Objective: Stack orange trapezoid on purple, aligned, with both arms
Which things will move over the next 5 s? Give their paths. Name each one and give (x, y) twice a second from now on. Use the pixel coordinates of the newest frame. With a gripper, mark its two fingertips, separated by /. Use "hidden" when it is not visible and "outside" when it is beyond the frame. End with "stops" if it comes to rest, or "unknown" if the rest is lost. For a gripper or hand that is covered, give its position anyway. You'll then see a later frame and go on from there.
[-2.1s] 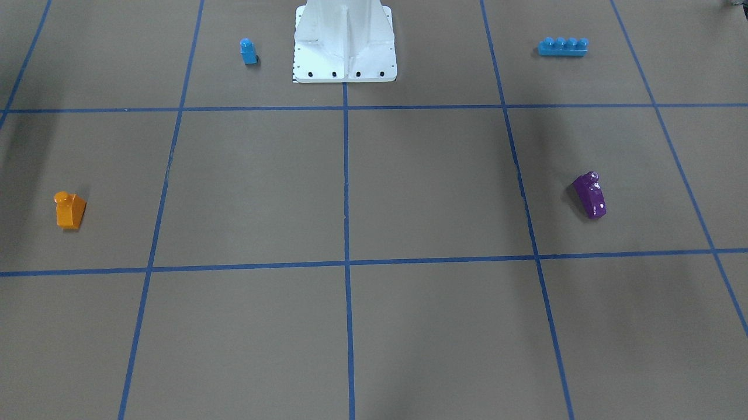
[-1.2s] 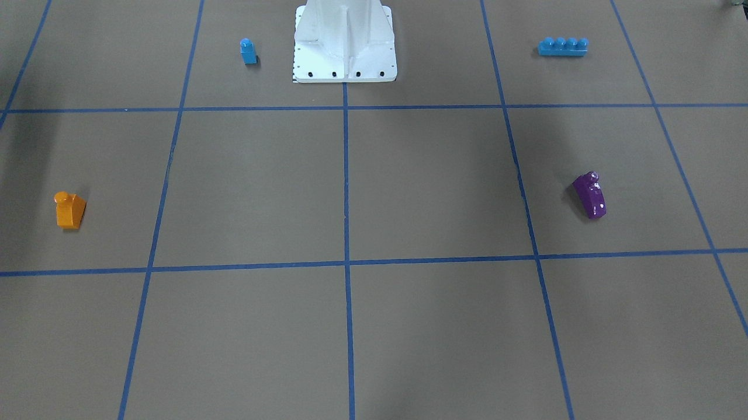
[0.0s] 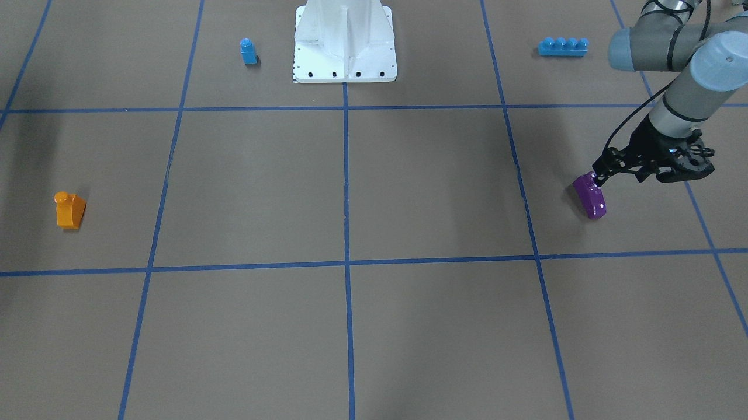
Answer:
purple trapezoid block: (590, 195) (590, 195) (578, 193) (542, 189) (503, 188) (443, 205) (382, 221) (347, 231) stops
robot's left gripper: (639, 183)/(600, 187) (617, 194)/(580, 197) (606, 196)/(579, 198) (588, 190)/(574, 191) (497, 176)/(480, 176) (385, 191)/(369, 188) (365, 225)/(351, 219) (355, 231)/(342, 224) (356, 233)/(343, 225) (367, 245)/(331, 224) (386, 226)/(341, 206)

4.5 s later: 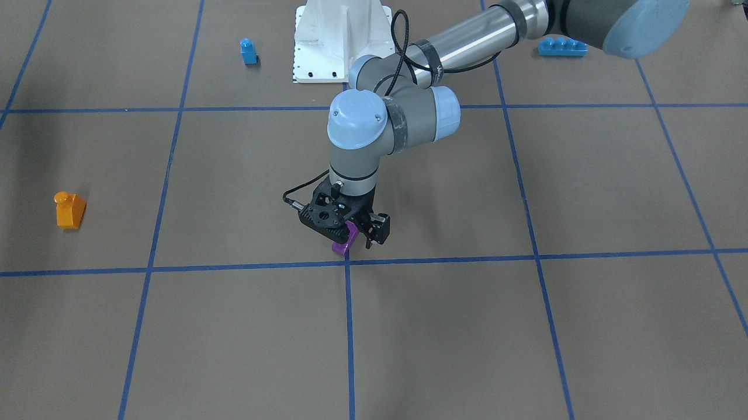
orange trapezoid block: (70, 211) (70, 211) (70, 211) (70, 211) (71, 211) (72, 211) (74, 211) (123, 226) (174, 240) (233, 232) (292, 224)
robot's left gripper: (368, 245)/(332, 224) (386, 225)/(341, 205) (394, 219)/(347, 200) (396, 219)/(349, 200) (401, 218)/(354, 199) (403, 218)/(357, 199) (406, 214)/(359, 195) (449, 199)/(399, 182) (587, 208)/(533, 192) outside/(689, 194) outside/(721, 193)
robot's right gripper: outside outside (62, 185)/(18, 185) (82, 199)/(39, 199) (94, 208)/(51, 208) (92, 208)/(52, 208) (84, 210)/(69, 210) (98, 221)/(82, 221) (191, 236)/(173, 234) (339, 232)/(322, 226) (376, 218)/(362, 209)

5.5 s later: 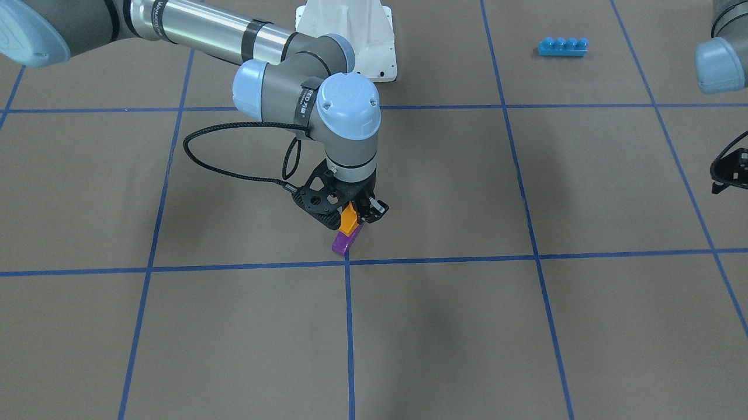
robot's left gripper: outside/(722, 193) outside/(722, 193) outside/(722, 193) outside/(722, 193) outside/(722, 193) outside/(721, 193) outside/(721, 193) outside/(721, 194) outside/(725, 193) outside outside
robot's right gripper: (361, 221)/(348, 212) (361, 217)/(349, 208) (362, 216)/(349, 207) (360, 218)/(347, 209) (358, 220)/(345, 211) (357, 221)/(345, 212) (361, 221)/(348, 213) (369, 224)/(347, 211) (378, 222)/(338, 201) (276, 196)/(225, 182) (28, 212)/outside

